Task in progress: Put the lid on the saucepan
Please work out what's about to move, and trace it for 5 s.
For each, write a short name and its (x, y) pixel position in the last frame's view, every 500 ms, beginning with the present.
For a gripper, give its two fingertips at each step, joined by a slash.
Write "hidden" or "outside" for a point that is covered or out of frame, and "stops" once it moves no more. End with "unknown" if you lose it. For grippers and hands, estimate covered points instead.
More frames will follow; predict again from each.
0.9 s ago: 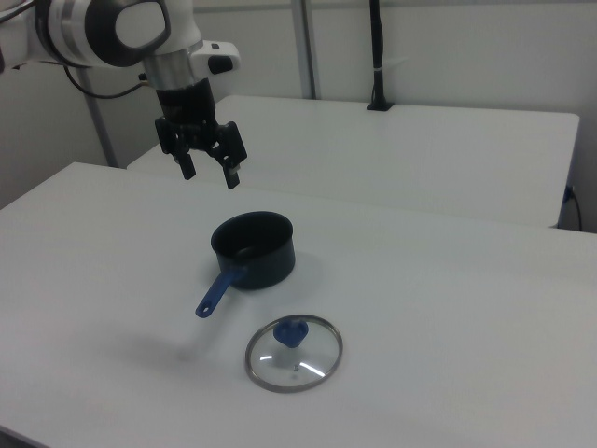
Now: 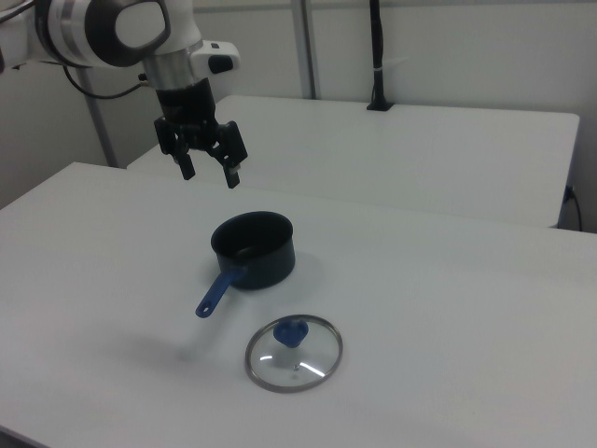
glass lid with blue knob: (294, 352) (294, 352) (294, 352) (294, 352) (294, 351) (284, 306) (275, 260) (264, 223) (249, 225) (244, 228) (243, 231)
gripper: (234, 186)/(193, 178) (284, 224)/(231, 225) (323, 301)/(278, 292) (317, 330)/(276, 320) (313, 338)/(277, 330) (304, 335)/(276, 328) (307, 242)/(282, 236) (276, 212)/(260, 204) (255, 218)/(243, 208) (256, 222)/(246, 211) (253, 225)/(243, 215)

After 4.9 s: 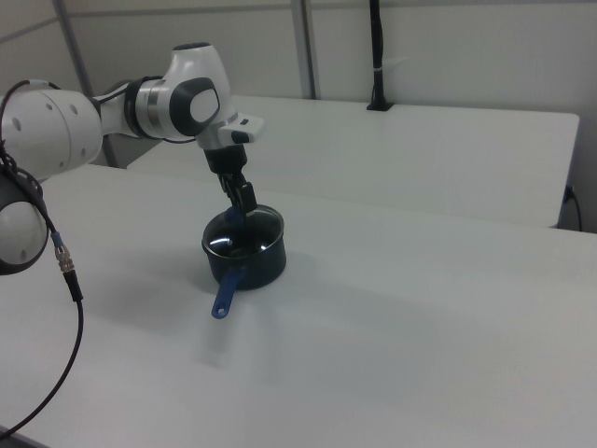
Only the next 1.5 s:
gripper: (253, 225)/(243, 215) (254, 223)/(239, 208) (247, 191)/(229, 175) (210, 177)/(187, 161)

